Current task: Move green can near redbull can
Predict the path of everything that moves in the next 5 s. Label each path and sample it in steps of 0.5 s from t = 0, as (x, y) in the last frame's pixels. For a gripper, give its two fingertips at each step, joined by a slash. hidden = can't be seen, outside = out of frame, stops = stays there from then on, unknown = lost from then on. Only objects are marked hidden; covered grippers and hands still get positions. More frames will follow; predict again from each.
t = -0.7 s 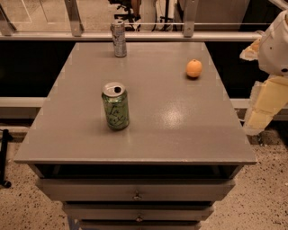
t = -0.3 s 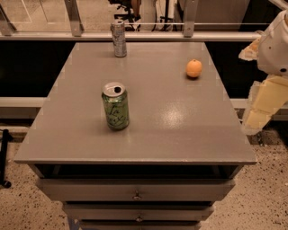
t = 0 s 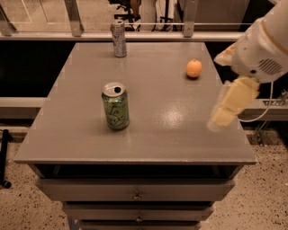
green soda can: (116, 106) (116, 106) (116, 106) (116, 106) (116, 106) (128, 93) (141, 80) (139, 78) (143, 66) (148, 51) (147, 42)
robot gripper with beige fingers: (213, 127)/(216, 60) (160, 122)/(173, 61) (123, 126)/(142, 69) (103, 129)/(125, 80) (103, 120)/(120, 88) (118, 102)/(130, 79) (133, 84)/(141, 71) (131, 81)/(139, 68) (135, 70)/(143, 58) (141, 55)/(148, 44) (140, 45)/(147, 35)

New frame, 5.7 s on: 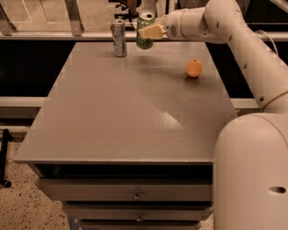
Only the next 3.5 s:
green soda can: (146, 30) (140, 35) (135, 40) (133, 41) (133, 42) stops
robot gripper with beige fingers: (139, 32)/(145, 24) (134, 37)/(140, 29) (129, 41)/(135, 33) (127, 42)/(133, 34) (125, 46)/(135, 32) (128, 47)/(142, 28) (144, 43)/(160, 26) (154, 40)/(171, 24)

